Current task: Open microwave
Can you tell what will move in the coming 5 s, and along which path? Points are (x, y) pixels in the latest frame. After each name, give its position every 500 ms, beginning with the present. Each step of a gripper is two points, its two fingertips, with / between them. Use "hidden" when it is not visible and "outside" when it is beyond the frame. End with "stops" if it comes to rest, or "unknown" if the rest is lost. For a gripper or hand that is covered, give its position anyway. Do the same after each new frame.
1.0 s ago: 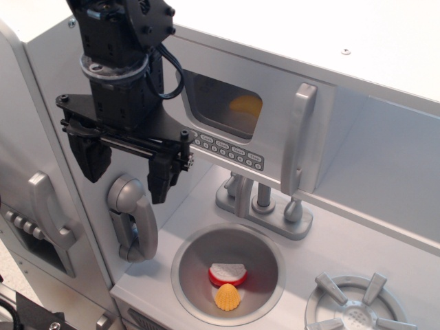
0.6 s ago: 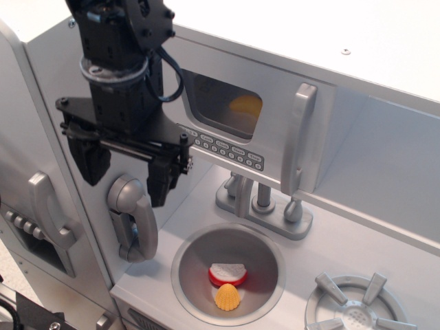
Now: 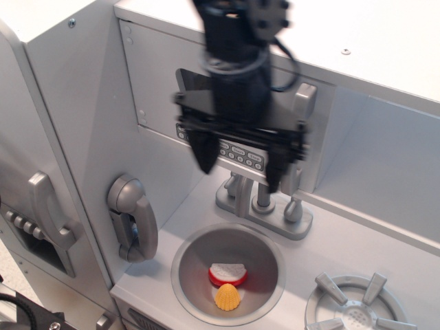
white microwave door: (225, 108) (225, 108) (225, 108) (223, 110) (212, 120) (197, 133) (197, 133) (197, 133) (197, 133) (144, 153) (89, 168)
black robot gripper: (206, 174)/(272, 193) (243, 155)/(309, 172) (271, 140)/(325, 153) (276, 138)/(305, 146) (247, 162)/(272, 171) (189, 199)/(235, 217) (242, 242)/(323, 276) (328, 232)/(409, 265) (273, 169)/(341, 186) (183, 176)/(245, 199) (107, 187)/(166, 216)

